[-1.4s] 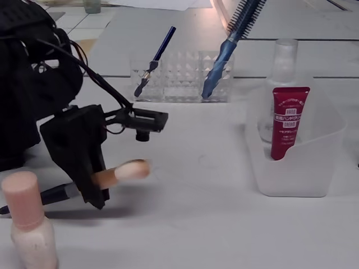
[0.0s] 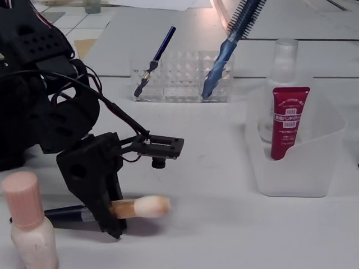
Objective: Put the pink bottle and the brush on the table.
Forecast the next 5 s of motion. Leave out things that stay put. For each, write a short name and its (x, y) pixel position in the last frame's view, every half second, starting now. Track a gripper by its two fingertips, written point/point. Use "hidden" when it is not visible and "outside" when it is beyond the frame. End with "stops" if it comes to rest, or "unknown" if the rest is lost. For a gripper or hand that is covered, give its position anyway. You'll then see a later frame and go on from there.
makeup brush with navy and gold handle: (94, 212) (95, 217) (95, 221) (95, 225) (95, 228) stops
black robot gripper: (118, 237)/(124, 227) (116, 233)/(125, 210) (114, 229)/(127, 193) (120, 213)/(137, 172) (138, 179)/(160, 145) (156, 144)/(179, 118) (174, 107)/(186, 91) (184, 82)/(187, 74) (161, 103)/(164, 97) (139, 125)/(141, 119) (133, 130)/(136, 124)

